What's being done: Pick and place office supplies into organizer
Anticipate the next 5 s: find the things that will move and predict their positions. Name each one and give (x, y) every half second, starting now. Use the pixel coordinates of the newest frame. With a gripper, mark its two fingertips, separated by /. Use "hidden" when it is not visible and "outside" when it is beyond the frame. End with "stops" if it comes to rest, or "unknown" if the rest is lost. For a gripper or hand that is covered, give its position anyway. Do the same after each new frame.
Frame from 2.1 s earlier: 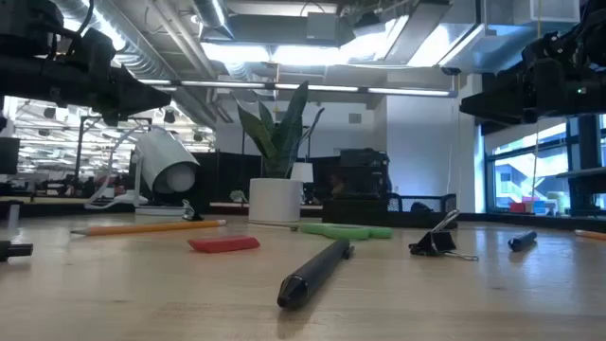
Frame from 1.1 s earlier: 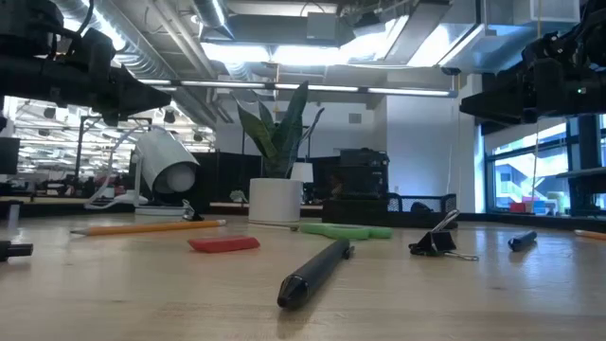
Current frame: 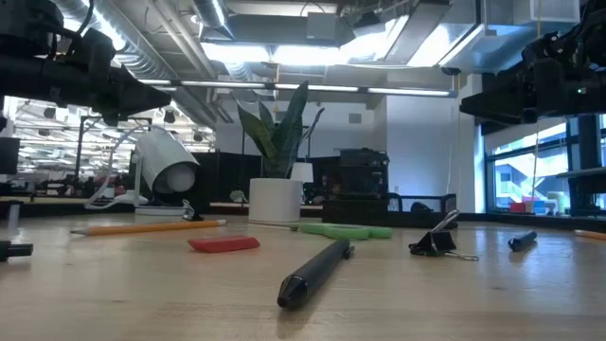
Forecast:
black binder clip: (437, 240) (437, 240) (437, 240) (437, 240) (437, 240) (437, 240) (437, 240) (437, 240) (434, 232) (414, 193) (395, 155)
robot's right gripper: (462, 102)/(461, 107) (462, 102)/(461, 107) (462, 102)/(461, 107) (462, 93)/(461, 104) (465, 75)/(459, 81) (416, 69)/(400, 66) (453, 121)/(405, 101) (469, 230)/(417, 193) (458, 240)/(427, 218) (449, 233)/(434, 224) (441, 222)/(439, 221)

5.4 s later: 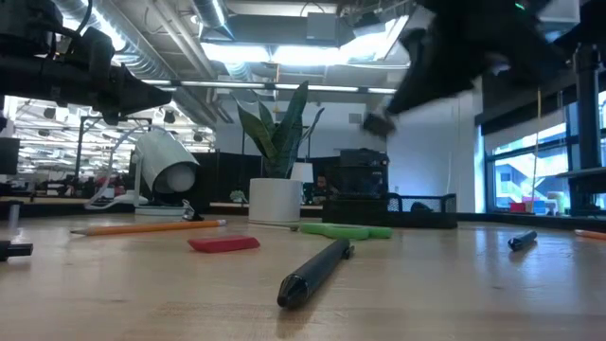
black pen: (523, 241) (523, 241) (523, 241) (523, 241) (523, 241) (523, 241) (523, 241) (523, 241) (523, 241) (522, 241) (509, 239)
robot's right gripper: (382, 111)/(382, 111) (373, 145)/(373, 145) (378, 184)/(378, 184) (373, 199)/(373, 199) (373, 201)/(376, 199) (382, 162)/(388, 159) (483, 135)/(462, 139) (527, 196)/(494, 190) (544, 245)/(507, 236) (554, 255)/(528, 250) (547, 254)/(536, 251)

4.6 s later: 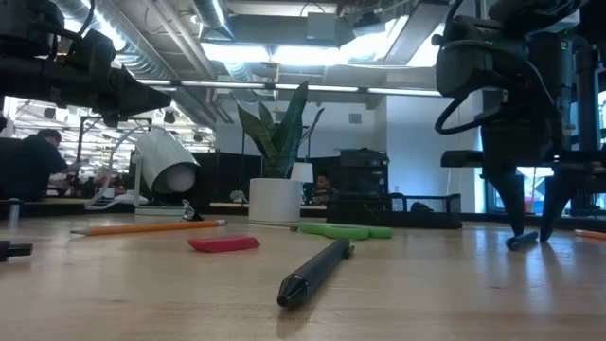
black pen: (522, 241) (507, 239) (488, 230) (483, 234) (478, 235) (474, 235) (470, 234) (464, 234) (461, 233) (456, 232) (444, 230)
robot's left gripper: (171, 103)/(171, 102) (171, 103)/(171, 102) (171, 103)/(171, 102) (171, 103)/(171, 102) (172, 102)/(172, 100) (178, 28)/(176, 25) (286, 87)/(287, 82) (363, 146)/(365, 145) (381, 193)/(384, 195) (391, 197)/(395, 202) (384, 217)/(388, 223)
robot's right gripper: (554, 255)/(530, 250) (547, 254)/(536, 251) (528, 236)/(522, 235) (527, 233)/(521, 232) (519, 234)/(517, 234) (515, 237)/(515, 237) (515, 237)/(515, 237) (516, 238)/(516, 238) (516, 238)/(516, 238) (504, 236)/(504, 236) (492, 234)/(492, 234)

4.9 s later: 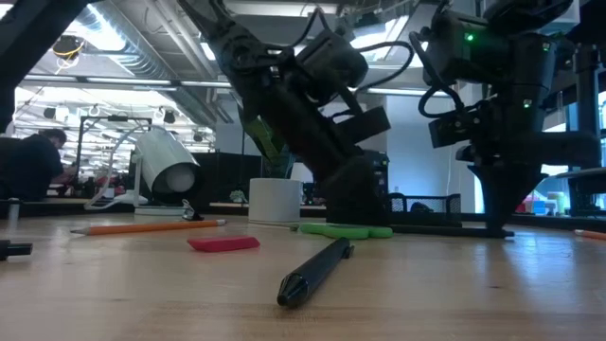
black pen: (445, 230) (437, 230) stops
robot's left gripper: (384, 217)/(388, 223) (387, 231)/(388, 235) (378, 241)/(379, 242) (376, 251)/(376, 252) stops
robot's right gripper: (493, 235)/(493, 234) (484, 233)/(484, 233) (481, 231)/(478, 229) (484, 225)/(467, 216) (493, 253)/(479, 240) (500, 253)/(487, 242) (494, 251)/(485, 246) (494, 252)/(487, 249) (510, 247)/(503, 245) stops

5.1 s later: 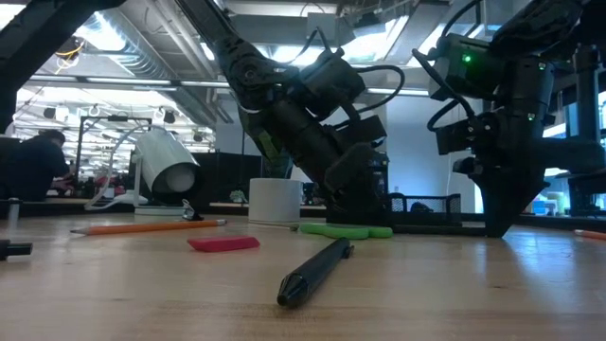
black pen: (436, 229) (437, 229) (441, 227) (440, 222) (423, 182) (401, 134) (389, 148) (379, 156) (371, 169) (364, 179) (360, 186)
green-handled scissors: (331, 230) (322, 230) stops
robot's left gripper: (377, 254)/(378, 255) (350, 231)/(352, 231) (324, 228)/(326, 230) (302, 204)/(303, 208) (269, 223)/(270, 227) (248, 208)/(250, 212) (248, 208)/(250, 212) (248, 208)/(250, 212) (249, 208)/(250, 211) (249, 208)/(251, 211) (240, 200)/(241, 204)
robot's right gripper: (508, 249)/(506, 249) (507, 248)/(506, 247) (501, 228)/(500, 228) (497, 225)/(497, 224) (473, 178)/(472, 178) (431, 110)/(431, 110) (423, 132)/(423, 131) (412, 133)/(412, 133) (404, 155)/(404, 155) (407, 158)/(400, 152) (382, 127)/(376, 118)

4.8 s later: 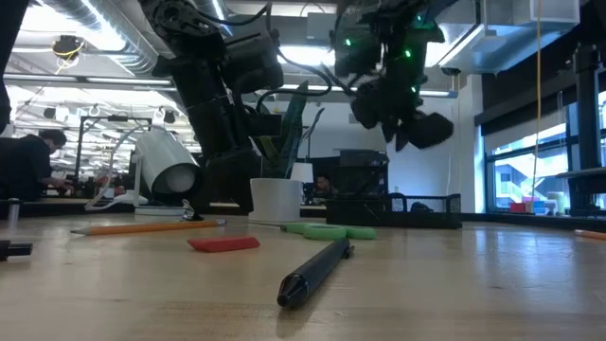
black binder clip: (192, 213) (192, 213) (192, 213) (192, 213) (192, 213) (198, 213) (211, 211) (304, 164) (341, 172) hidden hidden
robot's left gripper: (249, 208)/(251, 211) (214, 171)/(211, 177) (201, 179)/(190, 187) (188, 204)/(177, 213) (190, 206)/(183, 212) (191, 209)/(190, 209) (206, 204)/(206, 204) (309, 139)/(309, 139) (340, 171)/(340, 171) (338, 193)/(338, 193) (335, 193)/(337, 194)
robot's right gripper: (398, 148)/(389, 140) (383, 115)/(380, 110) (399, 124)/(399, 120) (398, 116)/(399, 112) (398, 116)/(399, 112) (398, 116)/(399, 112) (398, 116)/(399, 112) (398, 116)/(399, 113) (401, 120)/(403, 117) stops

